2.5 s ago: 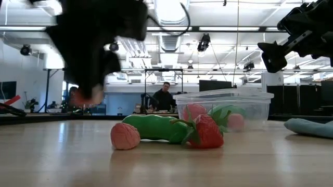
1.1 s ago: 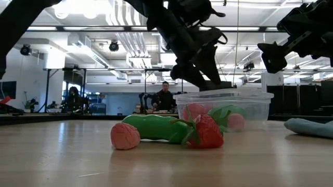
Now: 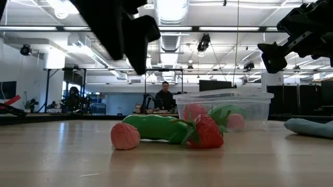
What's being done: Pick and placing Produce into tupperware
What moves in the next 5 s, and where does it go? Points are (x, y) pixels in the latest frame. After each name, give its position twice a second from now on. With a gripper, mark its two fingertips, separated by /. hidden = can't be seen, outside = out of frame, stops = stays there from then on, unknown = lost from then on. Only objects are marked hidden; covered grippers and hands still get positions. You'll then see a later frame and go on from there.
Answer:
pink toy lychee: (125, 136) (125, 136) (125, 136) (127, 132) (129, 128) (151, 90) (177, 44) (194, 79) hidden hidden hidden
robot's left gripper: (141, 71)/(120, 57) (133, 99)/(110, 97) (137, 126)/(116, 132) (132, 136)/(118, 144) (132, 137)/(122, 142) (139, 54)/(132, 48) (168, 35)/(168, 32) (196, 77)/(198, 77) (193, 97)/(200, 97) (176, 17)/(173, 0) (151, 82)/(139, 76)

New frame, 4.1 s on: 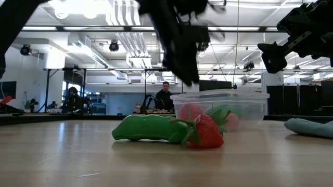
green toy pea pod: (153, 128) (153, 128) (153, 128) (153, 128) (156, 121) (192, 39) (204, 71) (216, 103) (219, 109) stops
robot's left gripper: (191, 87)/(197, 85) (164, 21)/(154, 1) (152, 95)/(141, 92) (150, 128)/(142, 134) (150, 129)/(147, 131) (185, 48)/(188, 46) (199, 85)/(205, 83) (190, 52)/(192, 45) (185, 47)/(182, 33) (198, 87)/(201, 71) (203, 109)/(206, 99)

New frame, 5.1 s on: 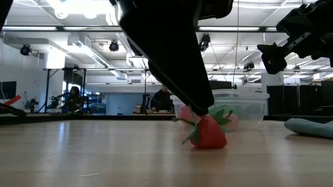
red toy strawberry: (207, 131) (207, 132) (207, 133) (207, 133) (201, 112) (195, 91) (195, 69) (192, 92) (192, 104) stops
robot's left gripper: (203, 113)/(206, 106) (202, 117)/(208, 118) (203, 123)/(204, 125) (202, 127)/(203, 133) (205, 131)/(207, 137) (203, 133)/(204, 137) (197, 64)/(201, 63) (192, 88)/(197, 87) (197, 51)/(207, 35) outside (159, 3)/outside
robot's right gripper: (285, 22)/(258, 46) (285, 22)/(258, 46) (285, 22)/(258, 46) (285, 22)/(258, 46) (285, 22)/(258, 46) (285, 22)/(258, 46) (285, 22)/(258, 46) (285, 22)/(258, 46) (283, 25)/(256, 46) outside/(254, 20) outside

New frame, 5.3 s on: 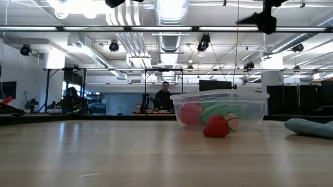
red toy strawberry: (217, 126) (217, 126) (217, 126) (217, 126) (217, 126) (217, 126) (217, 126) (214, 125) (209, 124) (204, 125) (199, 127)
robot's left gripper: outside (120, 12)/outside (106, 31)/(106, 17) (104, 34)/(102, 20) (98, 38)/(93, 26) stops
robot's right gripper: outside/(235, 18) (264, 39)/(254, 53) (281, 63)/(257, 72) (234, 63)/(222, 76) (205, 99)/(201, 97) (219, 121)/(215, 115) (216, 131)/(213, 124) (222, 138)/(220, 131) (218, 134)/(218, 131) (214, 133)/(214, 130) (202, 130)/(204, 125)

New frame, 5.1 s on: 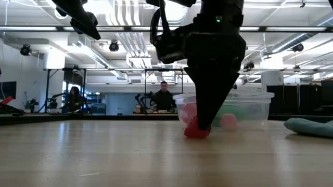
red toy strawberry: (198, 127) (198, 127) (199, 127) (199, 127) (196, 123) (216, 121) (235, 118) (251, 116) stops
robot's left gripper: (100, 37)/(94, 26) (101, 37)/(93, 26) (101, 37)/(93, 26) (100, 37)/(93, 26) (100, 37)/(93, 26) (101, 36)/(94, 26) (103, 34)/(96, 23) (102, 34)/(94, 23) outside outside outside
robot's right gripper: (201, 130)/(203, 124) (187, 127)/(187, 123) (200, 132)/(198, 127) (199, 134)/(198, 128) (195, 129)/(195, 125) (193, 41)/(199, 43) (226, 83)/(233, 80) (210, 41)/(219, 46) outside outside outside

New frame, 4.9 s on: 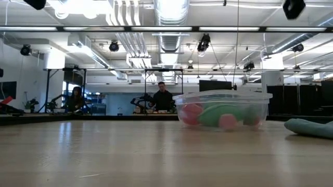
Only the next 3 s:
robot's left gripper: outside (65, 20)/outside (66, 64)/(53, 44) (70, 65)/(57, 45) (70, 69)/(57, 49) stops
robot's right gripper: outside outside (283, 16)/(273, 27) (281, 31)/(271, 41) stops

